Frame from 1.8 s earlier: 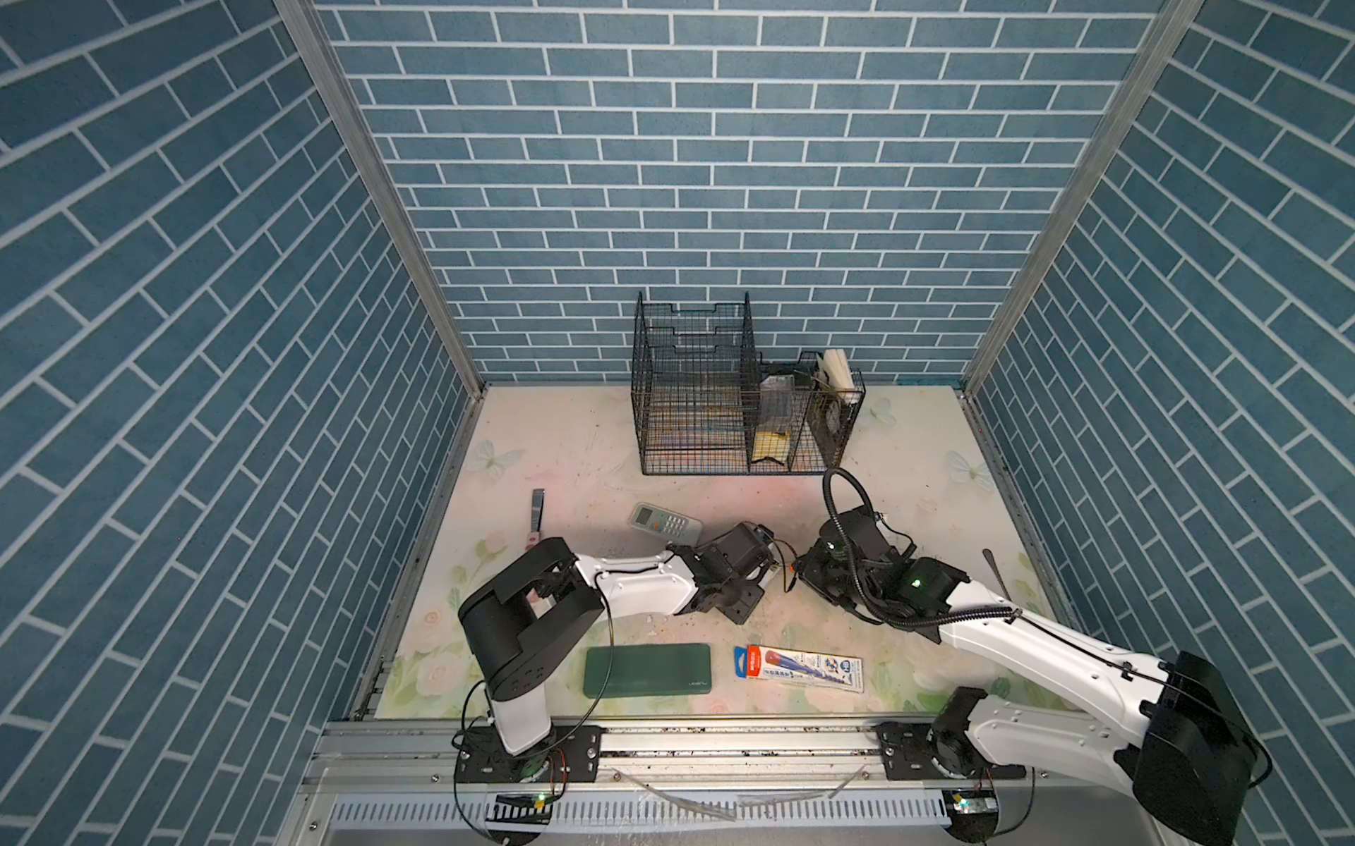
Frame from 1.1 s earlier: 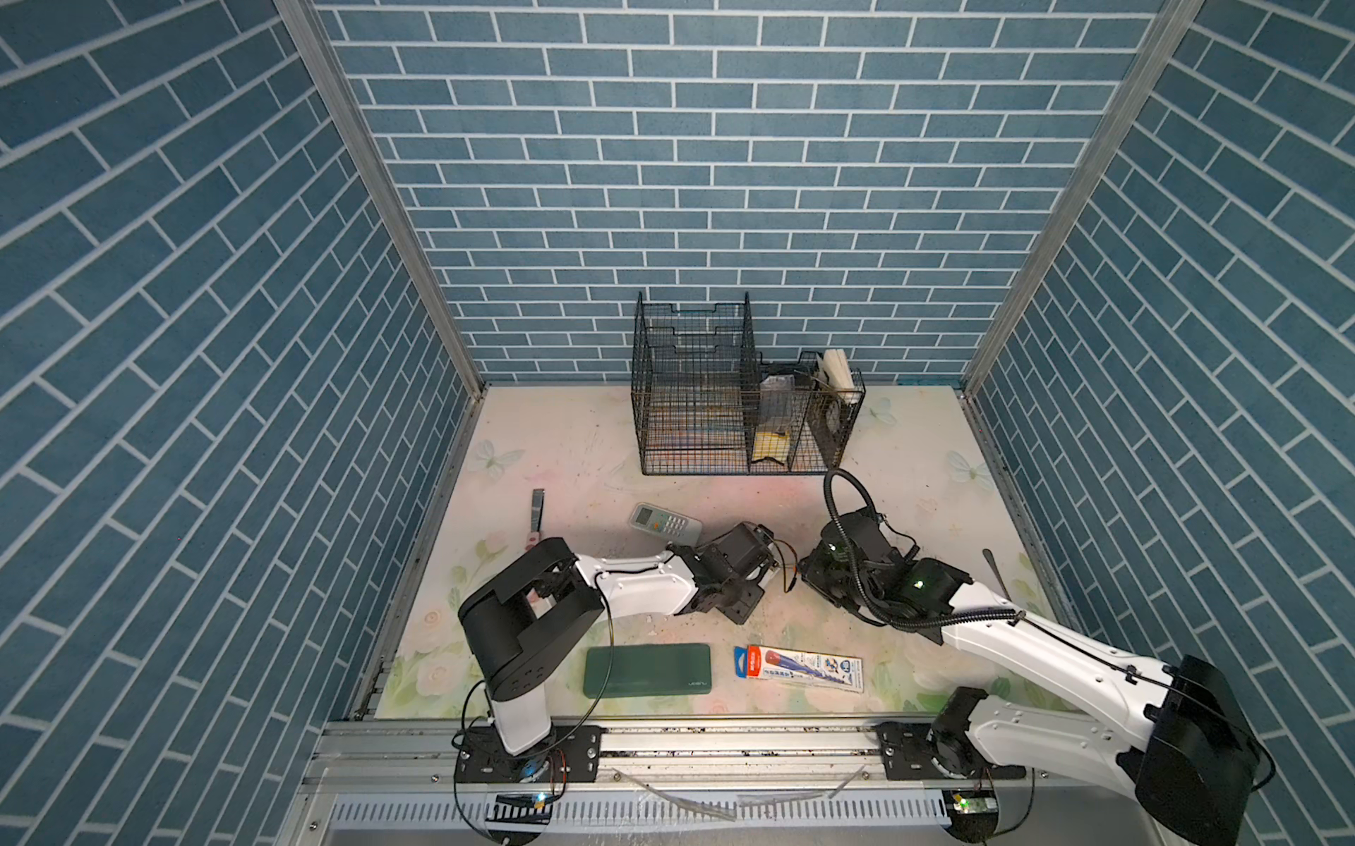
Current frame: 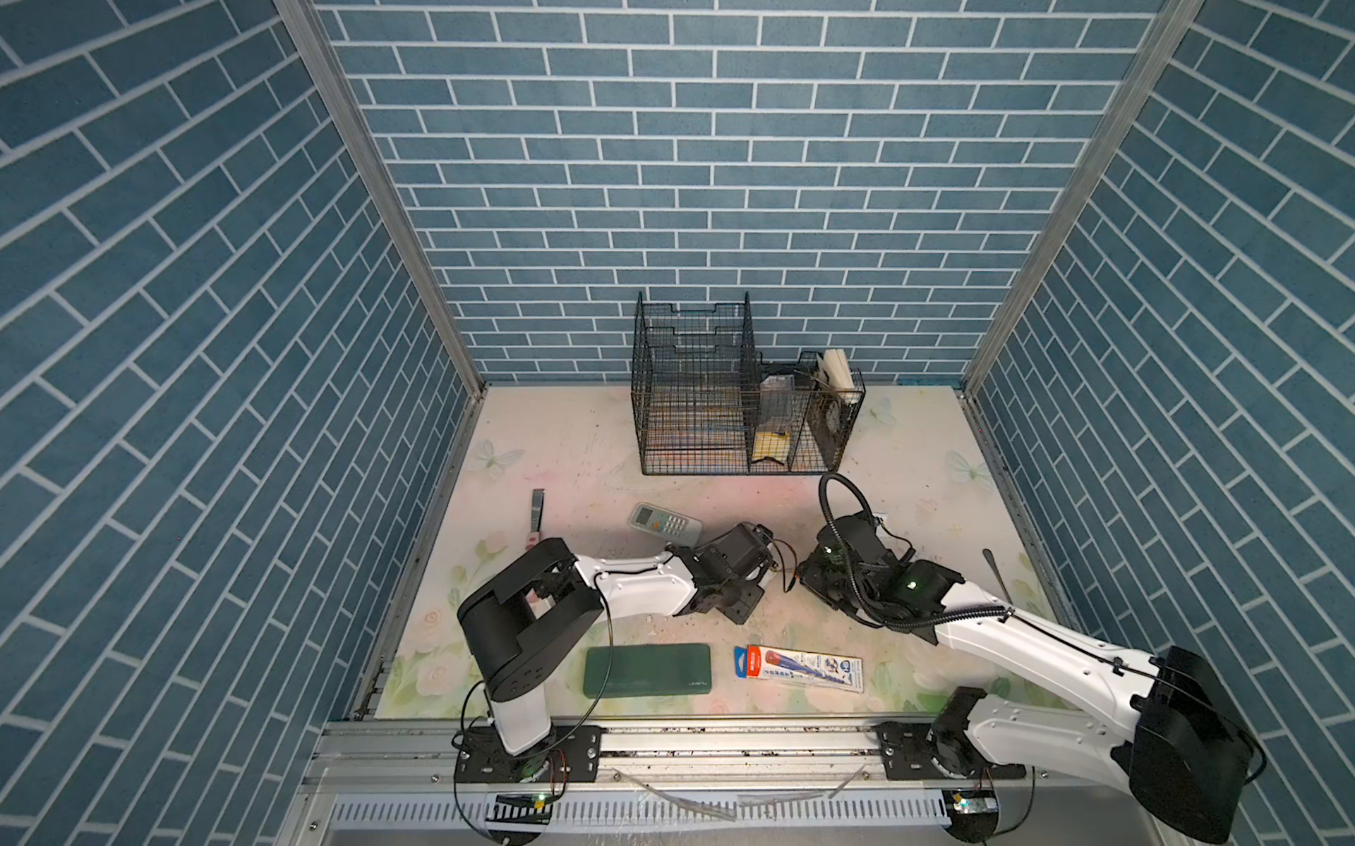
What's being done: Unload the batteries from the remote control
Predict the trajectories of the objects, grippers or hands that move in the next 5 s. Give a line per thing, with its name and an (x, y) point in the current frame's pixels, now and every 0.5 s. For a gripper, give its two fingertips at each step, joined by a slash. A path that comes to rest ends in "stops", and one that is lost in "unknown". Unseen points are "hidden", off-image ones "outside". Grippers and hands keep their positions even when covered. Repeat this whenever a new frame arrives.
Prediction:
orange-handled screwdriver: (800, 569) (798, 567) (794, 554) (790, 533) (800, 522) (804, 528) (806, 544) (814, 556) stops
robot's left gripper: (730, 587)/(753, 605) (729, 587)/(751, 604) (727, 583)/(750, 601) (728, 583)/(751, 600) (725, 582)/(754, 604) (694, 586)/(731, 602) (683, 607)/(717, 618) (696, 592)/(723, 591) (713, 583)/(735, 583) stops
robot's right gripper: (799, 569)/(806, 574) (796, 566)/(803, 572) (793, 559)/(799, 564) (783, 526)/(789, 532) (804, 519)/(809, 524) (803, 522)/(809, 527) (804, 542)/(810, 546) (818, 557)/(825, 560) (816, 558)/(823, 561) stops

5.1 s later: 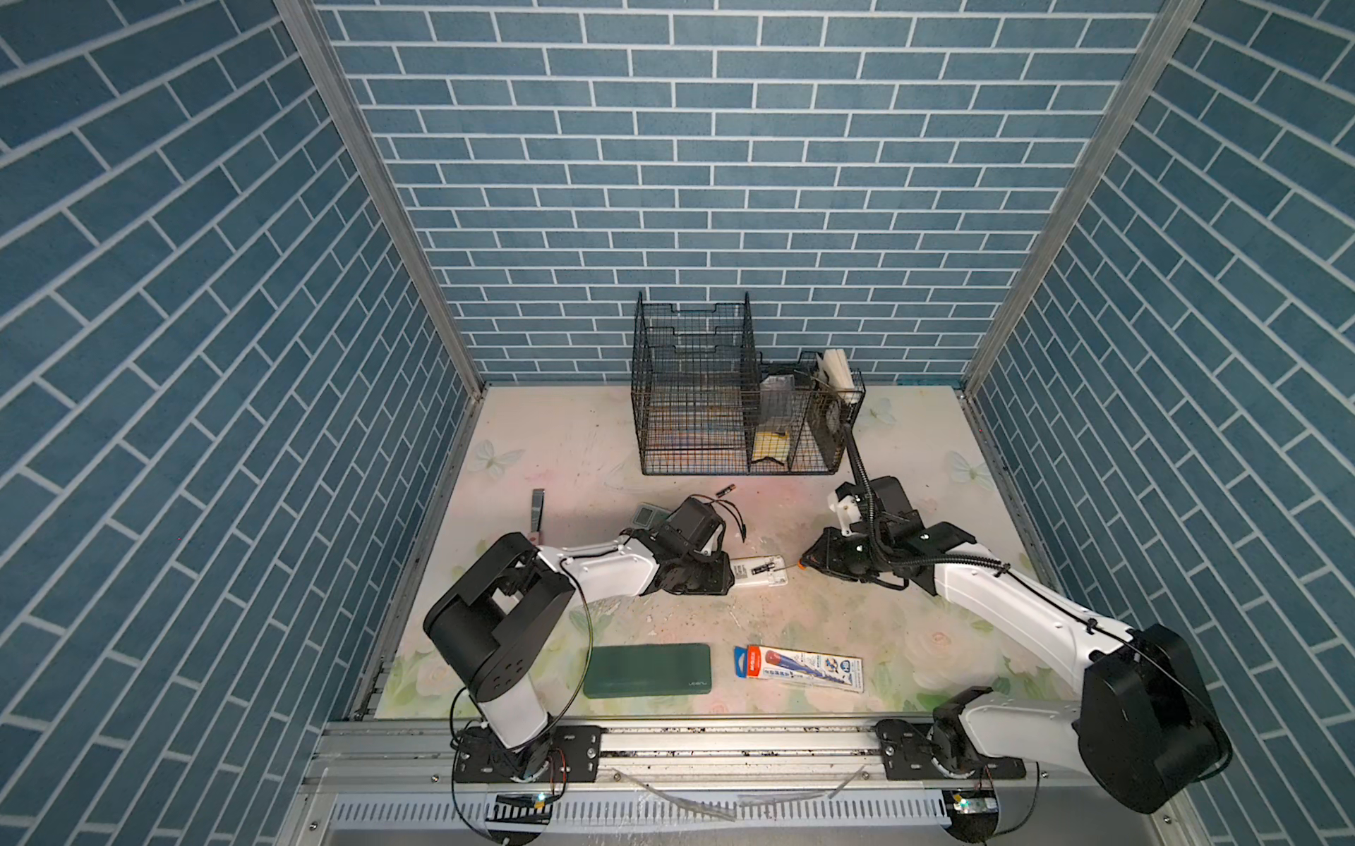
orange-handled screwdriver: (805, 563) (806, 555) (802, 555) (792, 567) (794, 550) (820, 535) (829, 543) (825, 550) (830, 560) (828, 563) (817, 561)
small black battery: (766, 569) (760, 569) (756, 569) (758, 569) (762, 552) (771, 531) stops
robot's left gripper: (715, 582)/(733, 582) (715, 581)/(733, 581) (714, 581)/(732, 581) (714, 582)/(732, 582) (713, 583)/(731, 583) (722, 581)/(740, 578) (719, 578)/(747, 574) (711, 567)/(740, 563) (672, 543)/(704, 535) (643, 540)/(678, 530) (640, 544)/(675, 534)
robot's right gripper: (804, 559)/(811, 561) (802, 556)/(809, 558) (803, 549)/(809, 552) (791, 566)/(797, 568) (791, 544)/(798, 546) (826, 540)/(832, 544) (830, 538)/(835, 543) (822, 551)/(834, 563) (830, 562)/(850, 578) (826, 567)/(855, 578) (828, 581)/(859, 587)

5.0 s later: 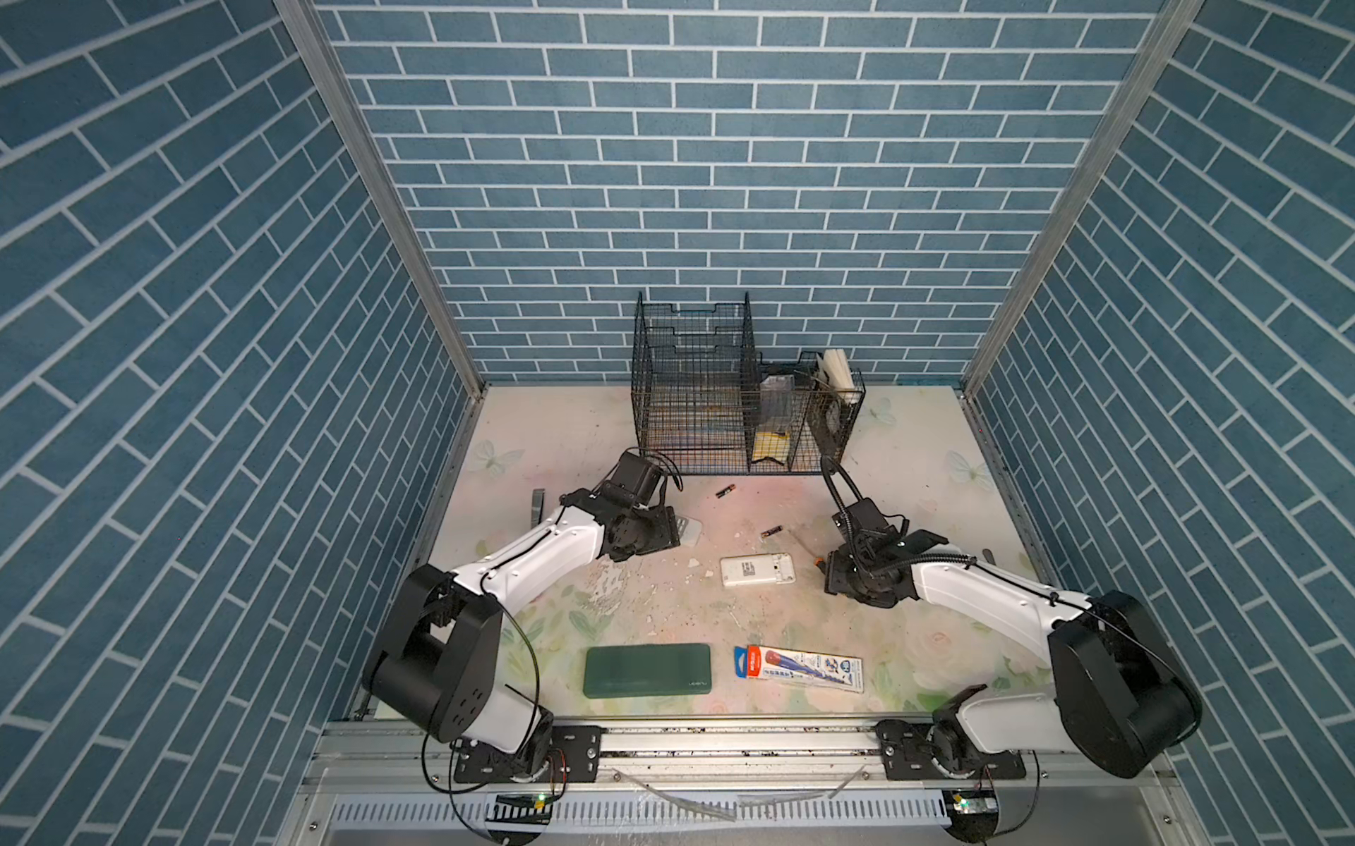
grey-faced remote control with white back: (667, 522) (667, 522) (667, 522) (667, 522) (669, 523) (667, 525) hidden hidden (680, 518) (683, 506) (686, 501)
robot's left gripper: (640, 543)/(675, 534) (637, 538)/(674, 525) (644, 542)/(678, 524) (653, 524)/(686, 505) (657, 522)/(690, 506) (655, 528)/(687, 518) (652, 540)/(678, 535) (660, 555)/(687, 547) (674, 543)/(696, 529) (681, 521)/(701, 504) (683, 517)/(703, 500)
robot's right gripper: (828, 581)/(859, 587) (827, 553)/(859, 559) (836, 515)/(869, 521) (835, 515)/(866, 520) (838, 510)/(868, 515) (840, 501)/(870, 506) (826, 500)/(851, 505) (778, 521)/(801, 524) (744, 526)/(762, 527) (720, 527)/(736, 527) (709, 523)/(724, 522)

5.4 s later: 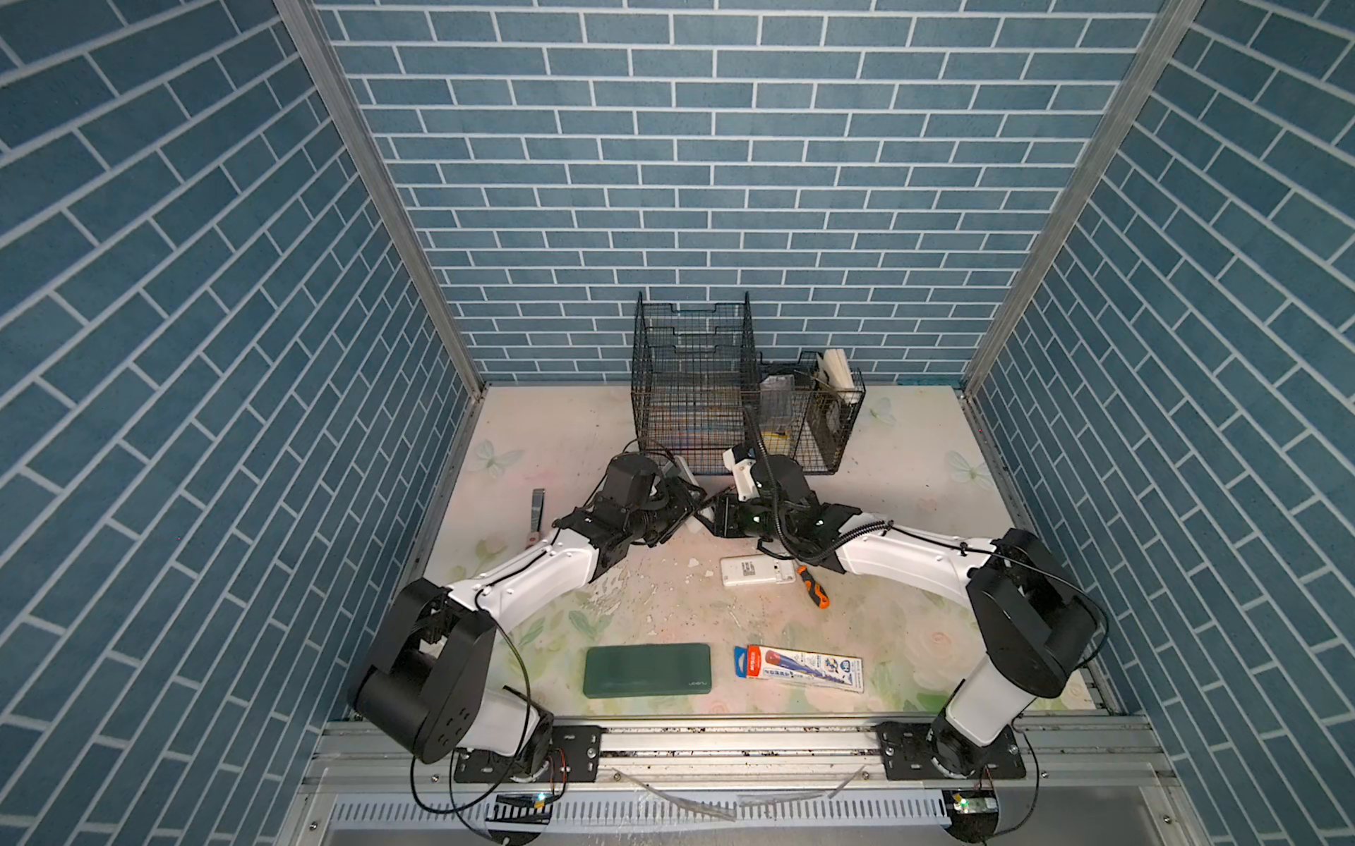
grey-faced remote control with white back: (688, 497) (689, 496) (690, 495) (692, 496) (697, 501) (675, 510) (661, 511) (652, 508) hidden hidden hidden
robot's left gripper: (686, 511)/(704, 493) (687, 507)/(704, 488) (682, 508)/(700, 487) (653, 507)/(674, 483) (637, 500)/(659, 473) (646, 515)/(663, 490) (643, 513)/(655, 497) (643, 515)/(650, 505) (643, 511)/(649, 502) (642, 500)/(647, 493) (638, 478)/(641, 472)
robot's right gripper: (693, 512)/(708, 512) (692, 505)/(698, 505) (691, 506)/(696, 506) (697, 517)/(702, 517) (710, 523)/(715, 519) (694, 529)/(698, 523) (684, 531)/(688, 524) (676, 536)/(680, 529) (675, 534)/(678, 527) (666, 533)/(678, 509) (739, 492)/(761, 482)

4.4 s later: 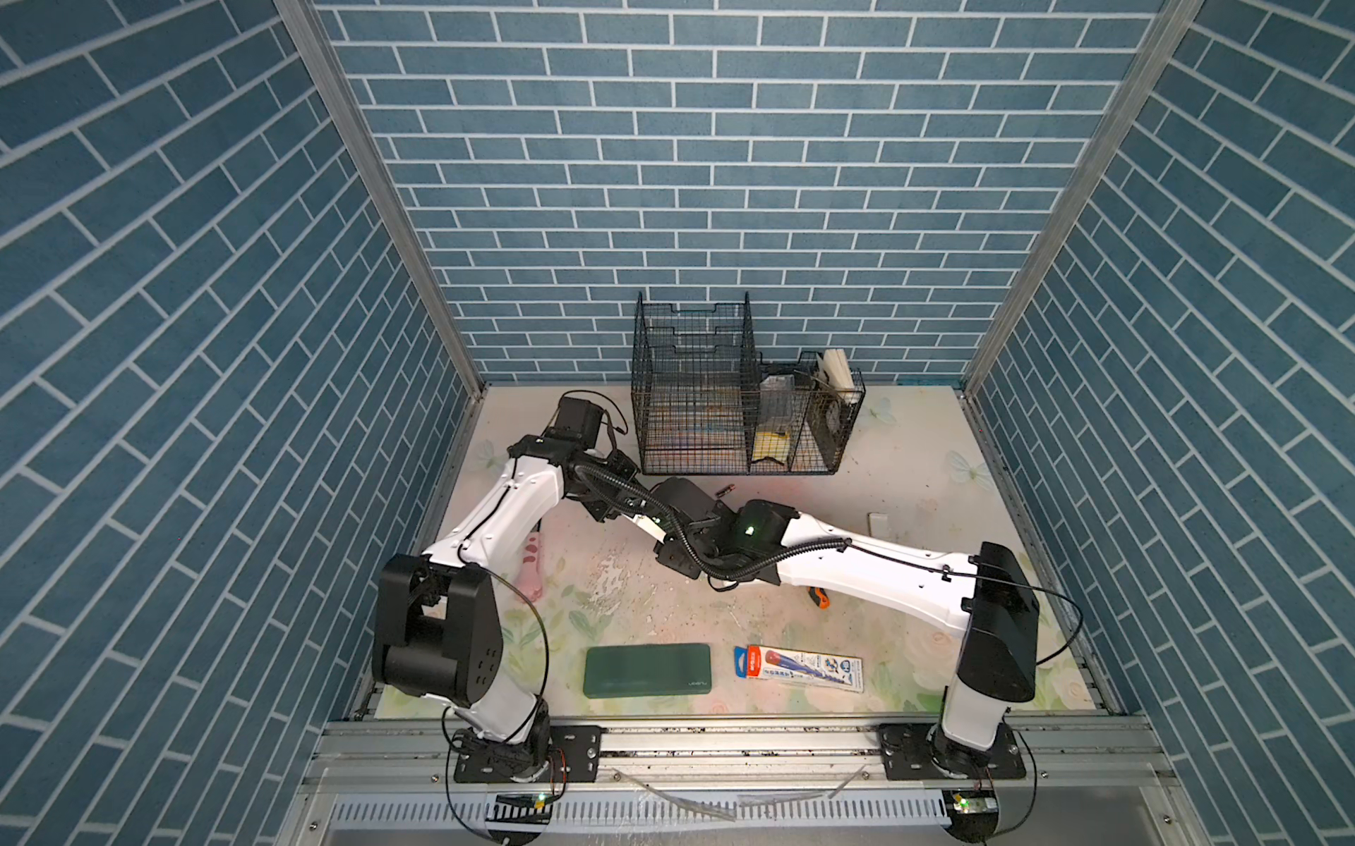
robot's left gripper: (643, 500)/(648, 493) (639, 493)/(643, 486) (638, 460)/(639, 456) (651, 457)/(651, 452) stops
robot's right gripper: (665, 537)/(676, 515) (725, 501)/(745, 486) (737, 476)/(758, 481) (711, 471)/(730, 481) (694, 472)/(710, 481) (688, 468)/(701, 477) (689, 470)/(698, 478) (687, 474)/(699, 483) stops

